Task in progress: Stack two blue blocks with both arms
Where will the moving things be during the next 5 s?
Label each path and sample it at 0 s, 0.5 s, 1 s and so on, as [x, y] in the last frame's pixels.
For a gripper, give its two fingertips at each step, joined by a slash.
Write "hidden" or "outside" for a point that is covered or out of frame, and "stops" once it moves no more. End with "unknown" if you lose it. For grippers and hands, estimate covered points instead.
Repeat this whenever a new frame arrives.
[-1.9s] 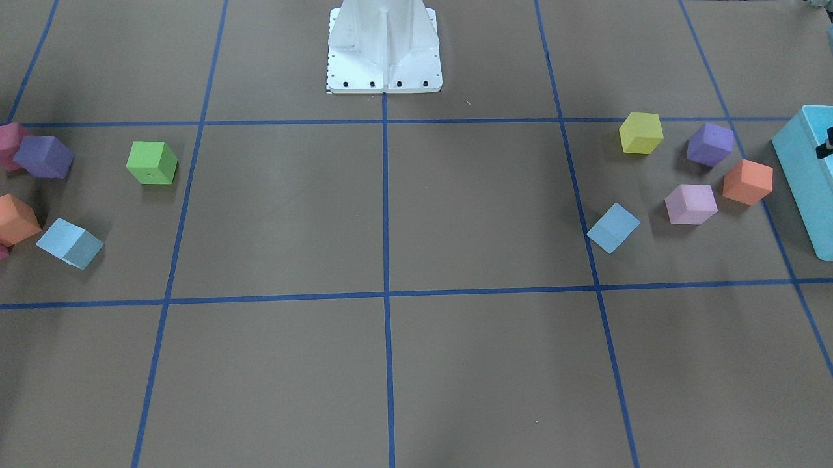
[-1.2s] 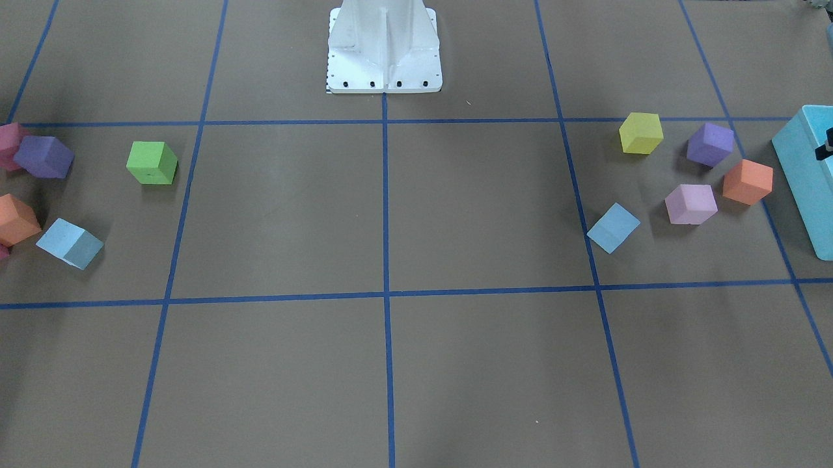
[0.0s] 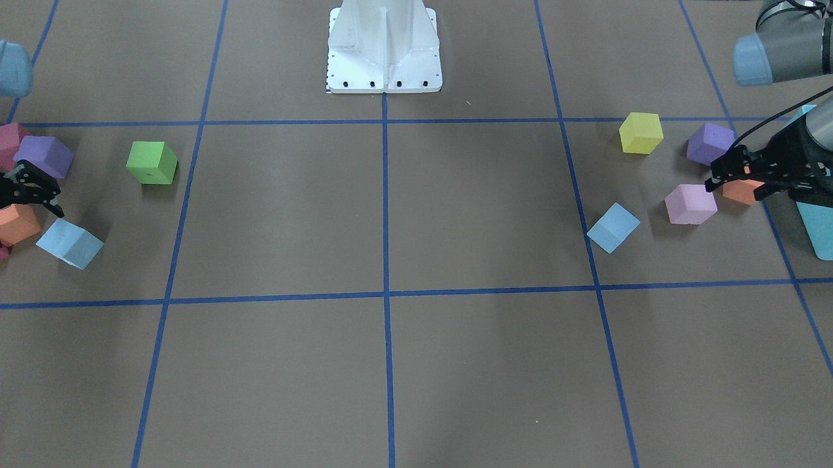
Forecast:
robot's left gripper: [756, 197]/[710, 189] [699, 203]/[654, 193] [652, 211]/[607, 199] [637, 215]/[592, 202] [628, 218]/[584, 204] [631, 223]/[587, 206] [637, 228]/[592, 211] [637, 230]/[592, 213] stops
robot's right gripper: [59, 216]/[3, 244] [85, 220]/[32, 251] [95, 223]/[46, 256] [91, 226]/[44, 260] [88, 232]/[42, 266] [89, 233]/[44, 267] [90, 232]/[47, 268] [96, 229]/[56, 266] [101, 226]/[63, 263] stops

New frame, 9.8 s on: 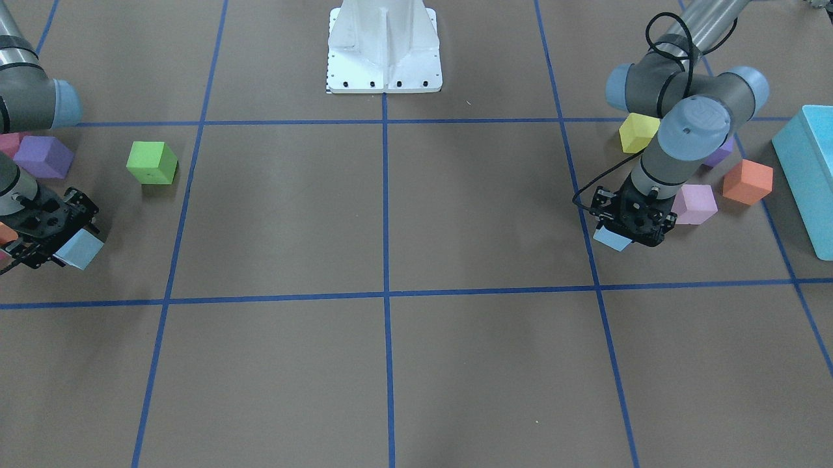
light blue block: [70, 243] [71, 242] [73, 241] [90, 241] [145, 237] [239, 230] [330, 223] [367, 219] [383, 217] stops
light blue block: [617, 227] [615, 226] [612, 225] [587, 221] [559, 217] [545, 215] stops
robot's left gripper: [632, 240]/[600, 227] [628, 238]/[602, 228] [624, 236]/[598, 226] [606, 228]/[577, 222] [578, 221]/[547, 220] [562, 219]/[530, 221] [556, 216]/[524, 220] [561, 217]/[530, 221] stops
robot's right gripper: [95, 233]/[63, 264] [96, 237]/[71, 261] [97, 236]/[73, 259] [98, 227]/[69, 251] [165, 232]/[131, 251] [265, 220]/[231, 234] [351, 223]/[318, 229] [391, 225]/[360, 229] [404, 219]/[373, 221] stops

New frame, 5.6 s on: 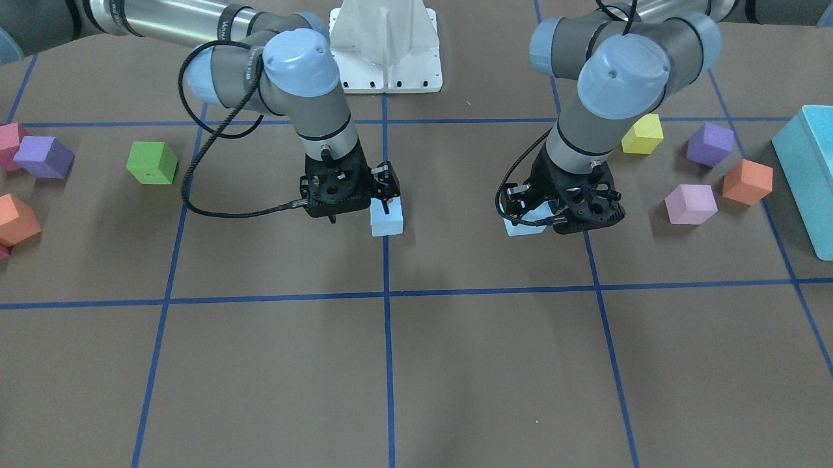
light blue block: [526, 214] [456, 209] [403, 204] [388, 200] stops
robot's left gripper: [546, 216]/[516, 220] [476, 214]/[446, 220] [426, 206]/[395, 211] [412, 202]/[382, 206] [407, 203]/[376, 206] [411, 204]/[374, 208] [417, 200]/[368, 204] [449, 198]/[398, 199] [558, 200]/[505, 194] [757, 210]/[694, 196] outside/[817, 175]
robot's right gripper: [386, 212]/[338, 221] [319, 235]/[267, 245] [292, 245]/[239, 256] [287, 246]/[234, 256] [286, 247]/[233, 257] [283, 248]/[231, 258] [282, 248]/[230, 258] [261, 253]/[207, 262] [166, 264]/[107, 273] outside outside

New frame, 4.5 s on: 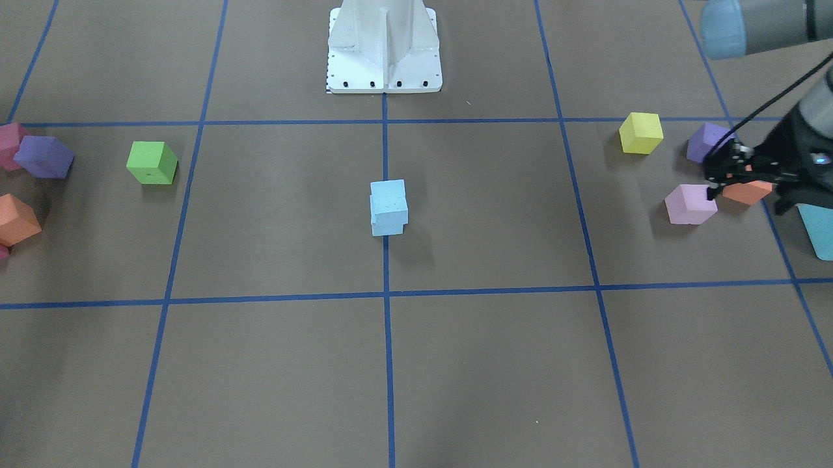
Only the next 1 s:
robot's left gripper: [772, 209]/[708, 196] outside/[821, 174] outside

